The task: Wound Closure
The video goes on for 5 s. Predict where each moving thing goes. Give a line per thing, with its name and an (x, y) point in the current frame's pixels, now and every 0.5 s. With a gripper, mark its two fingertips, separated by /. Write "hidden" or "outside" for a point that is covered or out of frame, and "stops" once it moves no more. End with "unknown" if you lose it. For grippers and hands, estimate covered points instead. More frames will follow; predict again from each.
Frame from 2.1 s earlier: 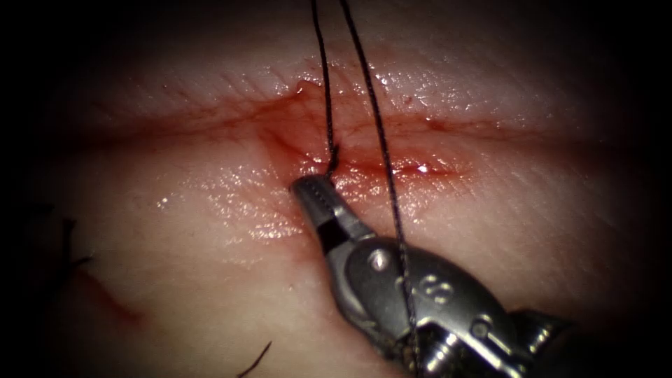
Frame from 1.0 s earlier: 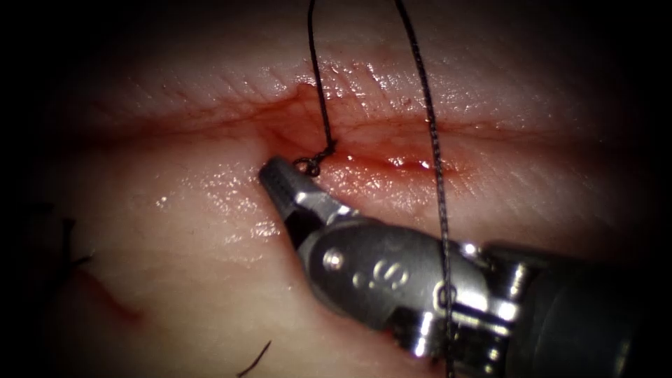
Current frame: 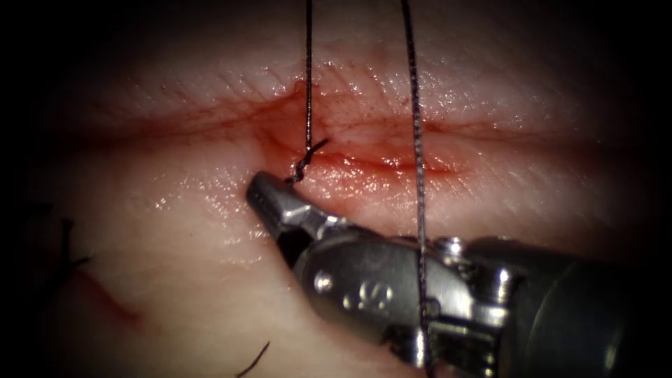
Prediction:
black suture thread: (416, 105) (444, 105) (452, 105) (450, 105) (440, 105) (441, 105) (458, 118) (352, 96) (275, 156) (252, 127) (239, 68)
left gripper: outside outside outside outside outside outside outside outside (195, 68)/(194, 85) (187, 114)/(184, 132) (177, 170)/(171, 191)
right gripper: (249, 191)/(261, 173) (268, 187)/(279, 169) (274, 185)/(288, 168) (273, 188)/(286, 171) (265, 193)/(277, 176) (259, 202)/(272, 183) (234, 246)/(280, 174) (295, 319)/(344, 218) (382, 197)/(395, 162) (314, 121)/(319, 105) (207, 69)/(212, 56)

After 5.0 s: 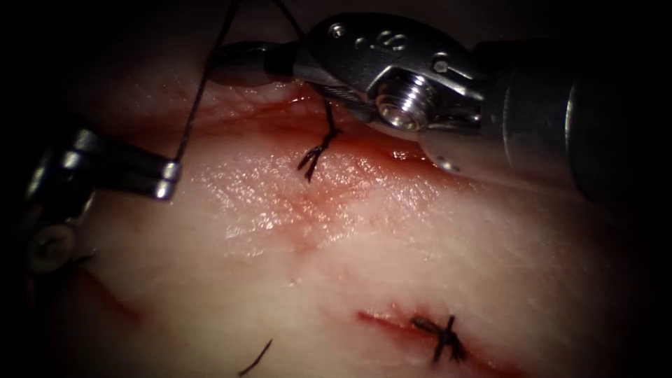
black suture thread: (239, 68) (299, 143) (323, 150) (312, 161) (382, 134) (372, 146) (362, 159) (318, 195) (292, 224) (307, 239) (313, 245)
left gripper: (177, 170)/(171, 191) (230, 121)/(226, 138) (233, 85)/(231, 100) (238, 42)/(238, 56) (274, 34)/(272, 50) (268, 43)/(266, 58) (263, 52)/(261, 66) (245, 97)/(242, 109) (279, 273)/(276, 292) outside outside
right gripper: (207, 69)/(212, 56) (220, 13)/(225, 9) (211, 9)/(213, 0) (234, 60)/(234, 45) (284, 154)/(275, 137) (289, 171)/(280, 156) (295, 187)/(285, 174) (308, 141)/(298, 127) (308, 122)/(297, 107) (302, 128)/(292, 113) (305, 132)/(296, 117)

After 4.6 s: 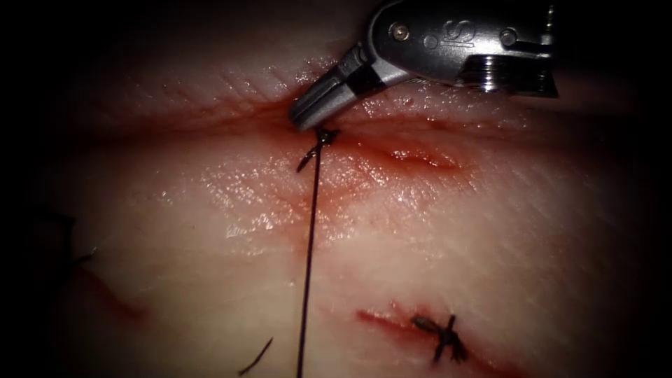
black suture thread: (312, 242) (313, 245) (304, 244) (237, 180) (231, 79) (203, 80) (212, 119) (182, 171) (201, 160) (215, 173) (233, 184)
left gripper: outside outside outside outside (163, 147)/(155, 180) (99, 187)/(89, 211) (126, 13)/(109, 40) outside outside (254, 50)/(252, 65) (282, 108)/(279, 124)
right gripper: (300, 129)/(291, 114) (306, 132)/(297, 117) (317, 123)/(297, 66) (365, 78)/(356, 13) (339, 68)/(342, 52) (203, 35)/(206, 20) (146, 103)/(147, 87) (155, 174)/(153, 157) (180, 145)/(182, 126) (227, 61)/(231, 45) (289, 26)/(296, 9)

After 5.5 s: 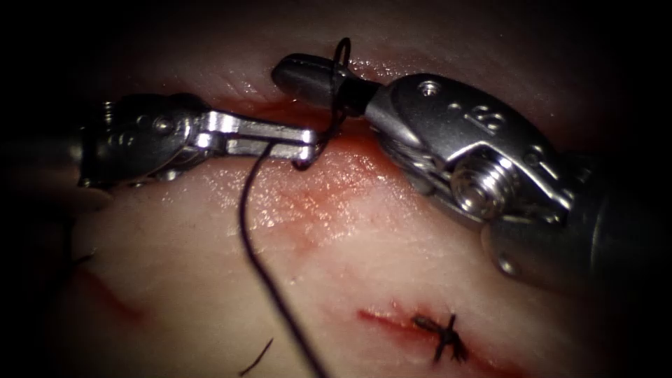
black suture thread: (262, 194) (304, 218) (346, 242) (346, 242) (346, 242) (390, 190) (433, 141) (398, 142) (368, 147) (356, 147) (351, 147)
left gripper: (319, 138)/(316, 154) (328, 145)/(325, 162) (337, 153)/(335, 170) (339, 162)/(336, 178) (336, 166)/(333, 183) (275, 66)/(274, 83) outside outside outside outside outside
right gripper: (273, 76)/(282, 63) (295, 91)/(320, 76) (317, 106)/(358, 88) (308, 109)/(337, 93) (320, 100)/(329, 92) (329, 89)/(338, 81) (324, 95)/(334, 86) (324, 98)/(335, 88) (336, 119)/(347, 107) (337, 130)/(348, 117) (313, 146)/(323, 130)

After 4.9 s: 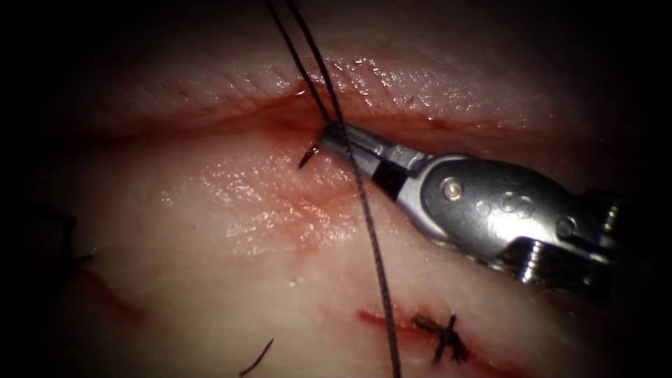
black suture thread: (350, 147) (355, 147) (365, 143) (405, 124) (443, 105) (350, 66) (281, 79) (280, 73) (279, 68) (290, 60) (322, 58)
right gripper: (319, 141)/(330, 125) (288, 169)/(294, 150) (274, 184)/(287, 151) (282, 191)/(328, 107) (311, 153)/(374, 76) (300, 127)/(356, 56) (257, 120)/(308, 55) (241, 114)/(289, 50) (228, 108)/(274, 44) (266, 120)/(312, 52) (377, 121)/(410, 69)

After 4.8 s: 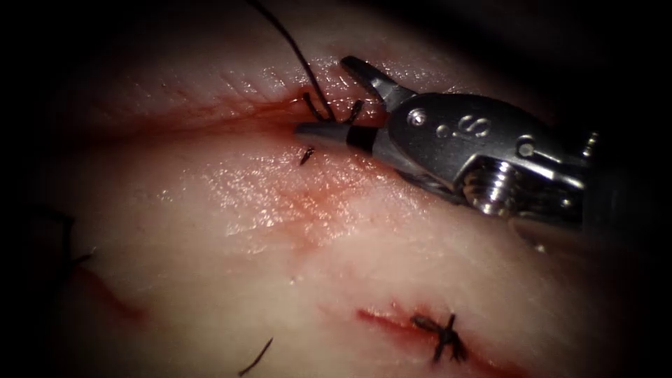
black suture thread: (299, 55) (357, 63) (501, 34) (491, 11) (436, 223) (329, 189) (343, 189) (346, 189) (356, 189) (377, 189) (425, 189)
right gripper: (295, 130)/(342, 60) (499, 106)/(511, 83) outside (581, 94)/(588, 77) (569, 98)/(577, 80) (551, 122)/(556, 103) (480, 188)/(492, 153) (363, 220)/(393, 173) (309, 167)/(345, 146) (371, 56)/(382, 54) outside

